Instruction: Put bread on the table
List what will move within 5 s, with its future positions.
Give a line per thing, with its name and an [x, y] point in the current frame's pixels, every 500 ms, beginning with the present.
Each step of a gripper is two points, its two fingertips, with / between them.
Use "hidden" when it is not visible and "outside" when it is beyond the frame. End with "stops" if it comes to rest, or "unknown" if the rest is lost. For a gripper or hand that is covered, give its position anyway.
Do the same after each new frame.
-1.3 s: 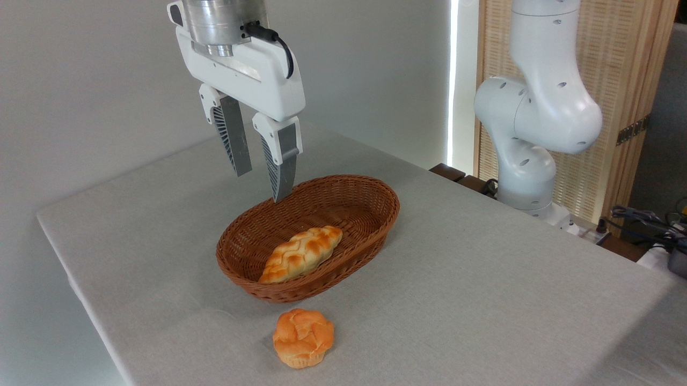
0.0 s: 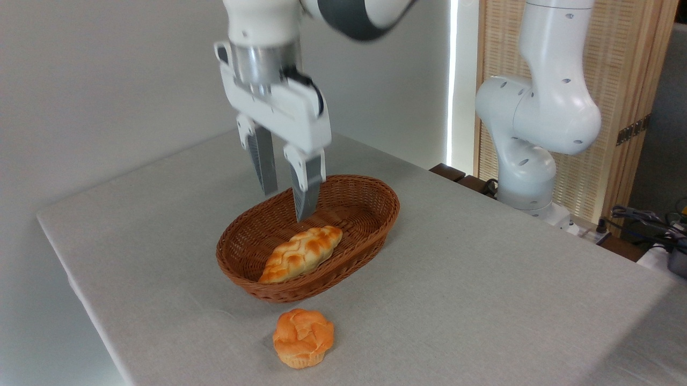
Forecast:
long braided bread: [301, 255] [300, 256] [299, 256] [298, 254] [298, 248] [299, 236] [319, 221] [399, 260] [407, 278] [414, 295] [418, 302]
robot gripper: [270, 193]/[306, 219] [288, 220]/[321, 246] [303, 242]/[333, 267] [303, 242]/[331, 265] [306, 236]/[324, 251] [309, 225]/[317, 231] [329, 209]/[338, 216] [406, 243]/[418, 252] [398, 241]/[422, 261] [389, 239]/[425, 270] [352, 220]/[392, 254]

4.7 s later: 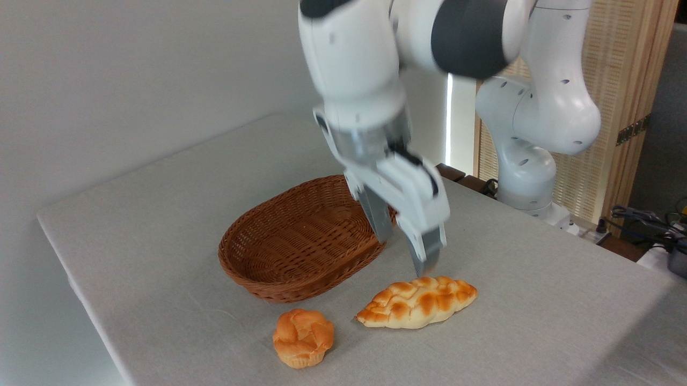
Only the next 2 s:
robot gripper: [385, 238]/[426, 273] [329, 209]/[369, 241] [273, 180]/[311, 208] [264, 177]/[301, 204] [265, 178]/[302, 205]

